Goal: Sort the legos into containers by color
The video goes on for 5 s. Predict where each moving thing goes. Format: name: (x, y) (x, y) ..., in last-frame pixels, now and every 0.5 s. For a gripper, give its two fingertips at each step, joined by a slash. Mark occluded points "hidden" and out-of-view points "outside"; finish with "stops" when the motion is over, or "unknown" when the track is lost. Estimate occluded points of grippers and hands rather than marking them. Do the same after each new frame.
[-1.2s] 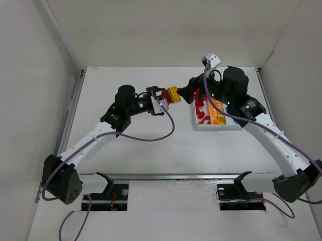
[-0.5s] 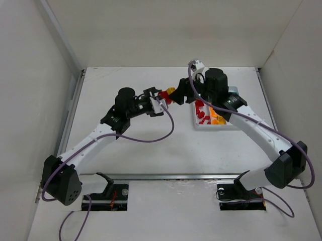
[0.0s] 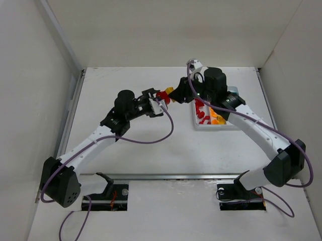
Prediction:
yellow lego brick: (171, 93) (196, 100) (217, 108) (217, 112) hidden hidden hidden (218, 111) stops
long red lego brick: (166, 94) (164, 99) (162, 103) (164, 104) (169, 112) (171, 117) (173, 117) (193, 97) (201, 107) (201, 109) (201, 110)
rounded red lego piece: (163, 98) (160, 103) (158, 106) (160, 107) (162, 114) (163, 118) (164, 119) (165, 116) (165, 111) (182, 110) (199, 105)
robot's left gripper: (160, 92)/(165, 104) (155, 100)/(159, 112) (155, 101)/(159, 113) (156, 102)/(160, 113) (163, 108)/(164, 120) (165, 112)/(164, 125) (165, 112)/(165, 125) (162, 110)/(164, 122) (161, 104)/(164, 116) (179, 103)/(182, 114) (199, 99)/(202, 108)
robot's right gripper: (169, 95)/(173, 92) (191, 89)/(195, 88) (215, 109)/(220, 109) (210, 105)/(223, 105) (179, 118)/(184, 100) (169, 121)/(168, 111) (170, 120)/(170, 114) (191, 96)/(195, 93) (198, 105)/(206, 105) (202, 92)/(218, 93) (217, 90)/(235, 93)

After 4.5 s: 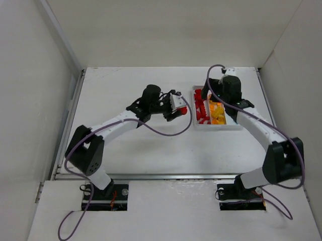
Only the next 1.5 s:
rounded red lego piece: (182, 109) (200, 105) (204, 103) (205, 102)
robot's left gripper: (179, 103)/(182, 114) (199, 99)/(202, 108) (198, 92)/(204, 109) (139, 65)/(157, 72)
robot's right gripper: (202, 91)/(218, 93) (217, 90)/(235, 93) (223, 90)/(241, 93) (254, 93)/(273, 102)

